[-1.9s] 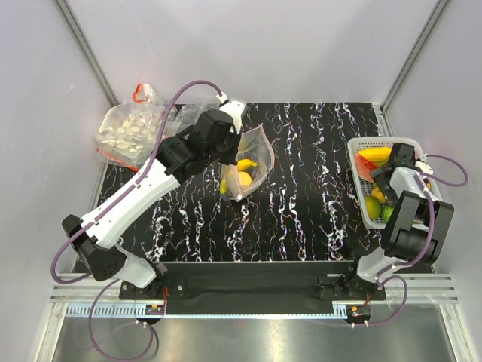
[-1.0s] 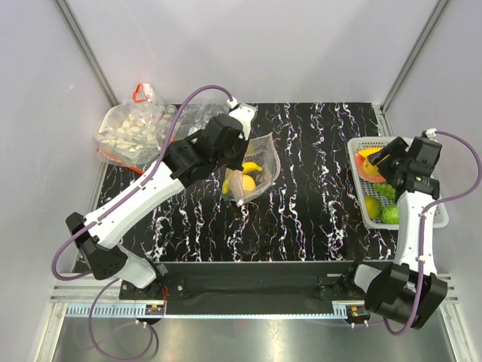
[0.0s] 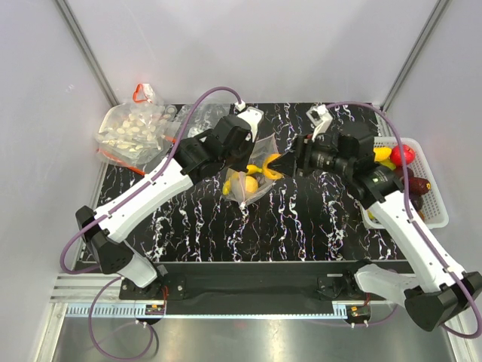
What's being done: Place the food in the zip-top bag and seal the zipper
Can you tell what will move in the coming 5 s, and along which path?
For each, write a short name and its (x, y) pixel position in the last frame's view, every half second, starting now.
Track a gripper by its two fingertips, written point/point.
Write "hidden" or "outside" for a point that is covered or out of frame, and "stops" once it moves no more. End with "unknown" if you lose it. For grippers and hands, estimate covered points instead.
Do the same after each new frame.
orange: (273, 167) (256, 168) (250, 169) (237, 164) (237, 164) (240, 167) stops
dark purple plum: (413, 202) (412, 202) (412, 202) hidden hidden (412, 202) (410, 201) (407, 201) stops
robot's left gripper: (247, 159)/(247, 159) (242, 154)/(242, 154) (238, 151)/(238, 151) (234, 150)/(234, 150) (238, 149)/(238, 149) (239, 150)/(239, 150) stops
robot's right gripper: (269, 164)/(280, 160) (251, 157)/(268, 152) (266, 147)/(287, 144) (347, 140)/(371, 156) (394, 169)/(413, 190) (407, 183)/(422, 206) (407, 187)/(421, 208) (409, 192)/(418, 206) (406, 180)/(414, 191) (396, 182)/(412, 204) (397, 193)/(411, 214)

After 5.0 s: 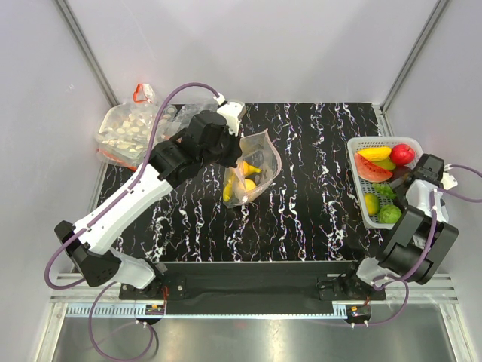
clear zip-top bag with pink zipper: (252, 167) (251, 168) (250, 170) (250, 170) (249, 170) (246, 174) (244, 173) (244, 173) (246, 173) (250, 170) (242, 172)
dark purple plum: (404, 200) (401, 192) (384, 168) (324, 160) (270, 158) (253, 167) (248, 185) (251, 181) (253, 180) (256, 177) (249, 179)
yellow-green mango: (371, 204) (370, 201) (369, 194) (369, 193) hidden hidden hidden hidden hidden hidden hidden
robot's left gripper: (241, 152)/(241, 152) (241, 152)/(241, 152) (239, 154)/(239, 154) (239, 154)/(239, 154) (238, 153)/(239, 154) (239, 152)/(239, 152) (237, 151)/(237, 151) (236, 150)/(236, 150) (236, 151)/(244, 154) (241, 156)/(241, 156) (219, 148)/(219, 148)
robot's right gripper: (397, 193)/(411, 214) (398, 196)/(407, 211) (378, 156)/(388, 169) (315, 152)/(325, 152) (264, 162)/(275, 157) (250, 162)/(266, 156) (263, 156)/(276, 152) (265, 163)/(269, 163) (266, 159)/(266, 159) (271, 153)/(274, 153) (269, 156)/(269, 156)

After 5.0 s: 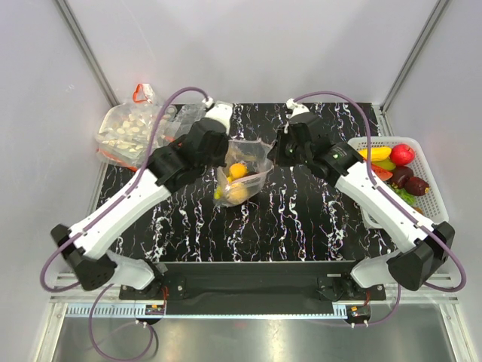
clear zip-top bag with pink zipper: (242, 172) (237, 170) (247, 172) (251, 172) (218, 164) (223, 171) (227, 174) (228, 175) (228, 175) (228, 175) (233, 178)
orange: (238, 171) (226, 173) (235, 173) (243, 175) hidden hidden hidden hidden hidden hidden hidden
dark purple plum: (249, 179) (240, 179) hidden hidden (200, 167) hidden hidden hidden hidden hidden hidden
yellow-green mango: hidden hidden hidden hidden hidden (369, 193) (369, 193) (369, 193) (369, 193) (380, 184) (340, 157)
robot's left gripper: (221, 148)/(221, 148) (221, 148)/(221, 148) (224, 149)/(224, 149) (225, 149)/(225, 149) (197, 135)/(197, 135) (221, 148)/(221, 148) (230, 152)/(230, 152) (233, 154)/(233, 154) (234, 154)/(234, 154) (234, 155)/(234, 155) (240, 159)/(240, 159)
robot's right gripper: (270, 156)/(270, 156) (263, 154)/(273, 154) (280, 156)/(292, 156) (298, 151)/(322, 152) (279, 154)/(302, 153) (311, 149)/(335, 157) (381, 167)/(400, 188) (377, 170)/(389, 193) (366, 182)/(375, 204) (381, 174)/(389, 195) (340, 146)/(353, 155)

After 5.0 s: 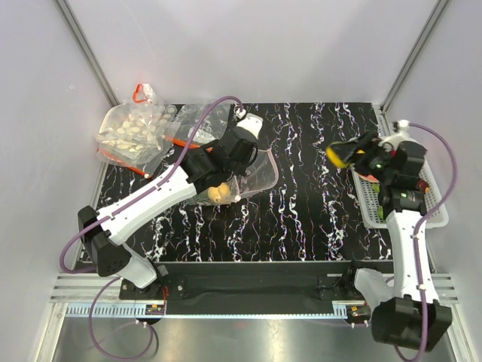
clear zip-top bag with pink zipper: (233, 178) (233, 178) (237, 181) (239, 179) (239, 179) (239, 180) (241, 182) stops
yellow-green mango: (337, 155) (283, 168) (254, 186) (245, 189) (245, 189) (245, 190) (247, 191) stops
dark red apple: (416, 186) (416, 186) (416, 186) (416, 186) (416, 186) (416, 186) hidden hidden hidden (370, 146) (287, 164)
robot's right gripper: (332, 147)/(346, 155) (276, 167)/(288, 162) (241, 171)/(258, 163) (265, 149)/(287, 146) (341, 147)/(365, 162) (380, 175)/(401, 195) (400, 179)/(417, 199) (411, 174)/(426, 195) (413, 180)/(423, 195) (370, 147)/(382, 157) (282, 168)/(293, 163)

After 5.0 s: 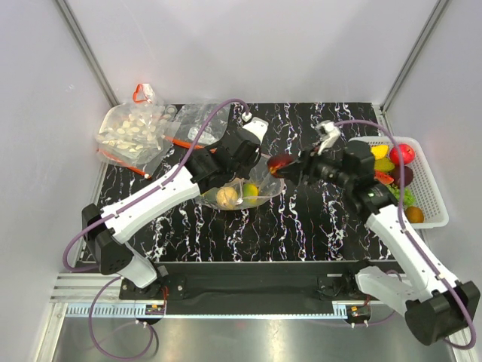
clear zip-top bag with pink zipper: (242, 183) (240, 182) (238, 180) (250, 178) (265, 178) (269, 184) (280, 184) (280, 179) (282, 174) stops
orange: hidden hidden (236, 173) (255, 172) (277, 174) (283, 182) (290, 185) (292, 183) (297, 179) stops
yellow-green mango: (249, 193) (248, 188) (246, 187) (253, 182) (264, 179) (266, 186) (272, 188) (275, 186) (279, 182) stops
dark red apple: (281, 165) (252, 193) (250, 192) (254, 194) (261, 198) (265, 201) (273, 201) (273, 196) (273, 191) stops
robot's left gripper: (245, 163)/(245, 163) (242, 160)/(242, 160) (239, 157)/(239, 157) (234, 154)/(234, 154) (242, 156)/(242, 156) (256, 157)/(256, 157) (252, 160)/(274, 175) (227, 179)/(245, 198) (238, 174)/(252, 191) (238, 167)/(250, 179) (254, 172)/(255, 173)
robot's right gripper: (278, 170)/(289, 165) (257, 172)/(277, 162) (268, 168)/(285, 163) (273, 176)/(273, 176) (279, 159)/(279, 159) (280, 162)/(280, 162) (303, 167)/(303, 167) (301, 160)/(301, 160) (301, 154)/(301, 154) stops

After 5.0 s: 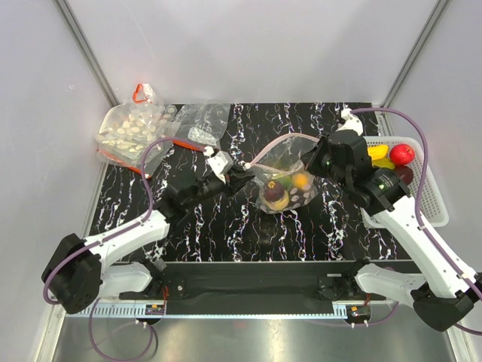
clear zip-top bag with pink zipper: (285, 173) (285, 177) (288, 183) (287, 183) (286, 183) (285, 183) (281, 186) (268, 183) (257, 178) (273, 174) (314, 169)
orange: (300, 181) (300, 184) (298, 190) (297, 191) (297, 191) (295, 192) (291, 193) (283, 196) (274, 194) (284, 195) (314, 200)
yellow-green mango: (282, 182) (282, 182) (281, 183) (280, 183) (280, 184) (279, 184) (275, 185) (267, 184) (259, 181) (271, 179) (304, 181)
dark red apple: (273, 190) (269, 188) (264, 188) (261, 188) (261, 188) (260, 187) (256, 182) (246, 174) (237, 167) (236, 165) hidden
robot's left gripper: (253, 172)/(254, 174) (251, 167)/(251, 167) (252, 171)/(252, 171) (249, 169)/(249, 169) (248, 170)/(248, 170) (248, 168)/(248, 168) (246, 165)/(246, 165) (234, 153)/(234, 153) (218, 143)/(218, 143) (243, 133)/(243, 133) (305, 128)/(305, 128)
robot's right gripper: (303, 157)/(303, 157) (295, 157)/(308, 153) (251, 155)/(257, 138) (247, 167)/(249, 151) (240, 168)/(240, 163) (242, 163)/(242, 163) (252, 166)/(252, 166) (271, 162)/(271, 162) (287, 161)/(287, 161) (305, 167)/(305, 167) (371, 160)/(371, 160)

